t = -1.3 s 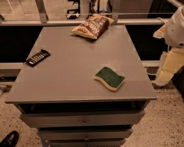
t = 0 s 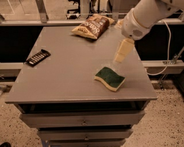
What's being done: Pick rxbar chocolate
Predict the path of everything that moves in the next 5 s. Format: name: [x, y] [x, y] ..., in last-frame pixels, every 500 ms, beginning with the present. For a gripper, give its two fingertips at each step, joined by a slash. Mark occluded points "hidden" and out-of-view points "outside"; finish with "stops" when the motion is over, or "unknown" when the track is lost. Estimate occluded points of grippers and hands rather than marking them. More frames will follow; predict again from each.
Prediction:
robot gripper: [116, 63]/[116, 27] [97, 59]/[98, 25] [88, 58]/[91, 25] [79, 57]/[85, 28] [59, 57]/[70, 33] [44, 58]/[56, 35] [35, 61]/[47, 38] [31, 63]/[43, 40] [31, 63]/[42, 45] [33, 62]/[40, 50] [36, 59]/[39, 52]

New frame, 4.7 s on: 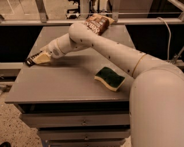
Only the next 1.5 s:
black rxbar chocolate bar: [37, 58] [37, 58] [45, 52] [53, 45]
robot gripper: [34, 61]/[40, 51] [36, 59]/[40, 52] [44, 49]/[46, 44] [52, 39]/[53, 35]

